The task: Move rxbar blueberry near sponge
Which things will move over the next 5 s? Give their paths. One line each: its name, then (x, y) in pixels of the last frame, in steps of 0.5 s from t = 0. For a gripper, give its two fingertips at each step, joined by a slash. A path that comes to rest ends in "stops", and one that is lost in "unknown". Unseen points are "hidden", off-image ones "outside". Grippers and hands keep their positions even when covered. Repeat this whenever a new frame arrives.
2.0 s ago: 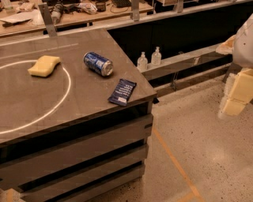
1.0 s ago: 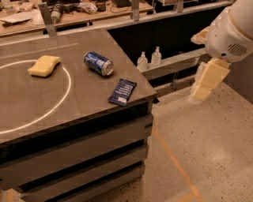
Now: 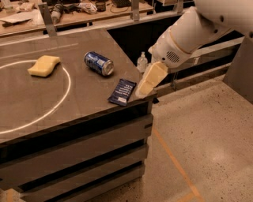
robot gripper: (139, 96)/(150, 51) (127, 102)/(136, 66) (116, 109)/(127, 73) (113, 112)/(124, 78) (114, 111)/(124, 79) (115, 109)/(125, 80) (117, 106)/(125, 79) (118, 102)/(124, 80) (118, 100)/(123, 80) stops

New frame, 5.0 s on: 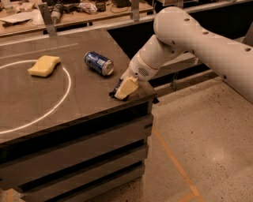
dark blue RXBAR blueberry bar: (122, 89) (125, 86) (129, 73) (122, 60) (107, 44) (81, 36) (73, 33) (62, 34) (47, 39) (41, 42) (35, 45)
robot gripper: (118, 98)/(123, 81) (122, 94)/(126, 78) (125, 81)/(129, 64) (119, 68)/(123, 51) (103, 53)/(107, 34) (77, 45)/(81, 26) (69, 42)/(72, 23) (58, 43)/(61, 25) (44, 47)/(47, 29) (37, 50)/(41, 33) (32, 52)/(36, 36)

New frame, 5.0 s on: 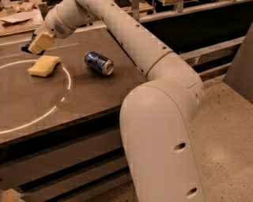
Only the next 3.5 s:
dark blue RXBAR blueberry bar: (35, 45) (31, 50) (30, 60) (31, 72) (31, 77) stops
robot gripper: (32, 52)/(36, 36) (28, 57)/(33, 41) (27, 61)/(36, 41) (27, 66)/(41, 39) (33, 65)/(49, 36) (40, 63)/(59, 36) (49, 63)/(69, 37) (53, 63)/(73, 38)

